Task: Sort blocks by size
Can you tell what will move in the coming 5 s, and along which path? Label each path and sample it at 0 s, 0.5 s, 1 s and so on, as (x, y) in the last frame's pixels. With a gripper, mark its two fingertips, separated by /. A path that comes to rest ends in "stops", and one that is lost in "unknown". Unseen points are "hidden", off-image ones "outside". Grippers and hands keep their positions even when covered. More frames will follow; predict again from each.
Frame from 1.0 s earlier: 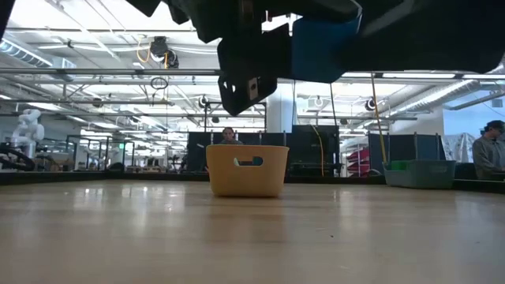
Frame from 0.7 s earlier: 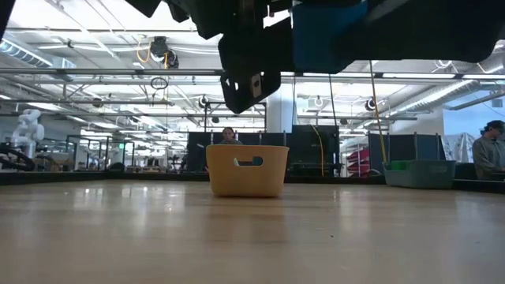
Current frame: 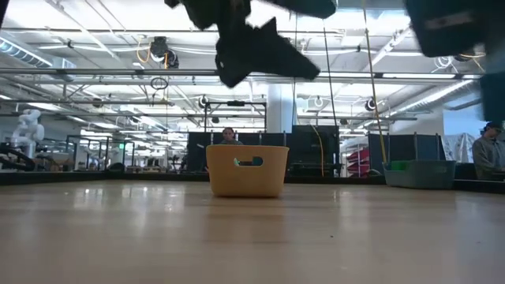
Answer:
robot's left gripper: (316, 69)/(328, 5) (287, 38)/outside (228, 10)/outside (159, 2)/outside (140, 34)/(140, 13) (150, 29)/(150, 13) (167, 37)/(166, 25) (165, 46)/(163, 38) (161, 54)/(158, 48) (160, 42)/(155, 36) (150, 48)/(149, 45)
robot's right gripper: outside/(488, 82) outside outside outside outside (471, 5)/(460, 15) outside/(425, 2) (426, 42)/(426, 43) (419, 35)/(419, 36) outside (384, 27)/(383, 27)

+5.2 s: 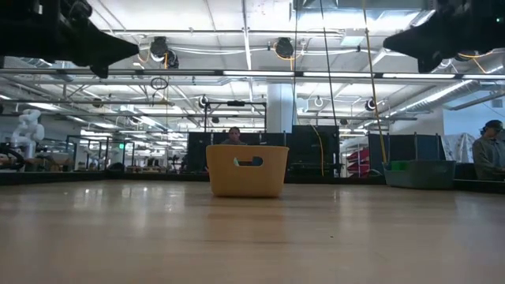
robot's left gripper: (140, 51)/(139, 49) (129, 56)/(129, 56) (129, 65)/(129, 65) (136, 76)/(136, 76) stops
robot's right gripper: (384, 42)/(383, 42) (391, 62)/(391, 62) (385, 78)/(385, 78) (387, 70)/(387, 70) (388, 83)/(388, 83) (388, 74)/(388, 74) stops

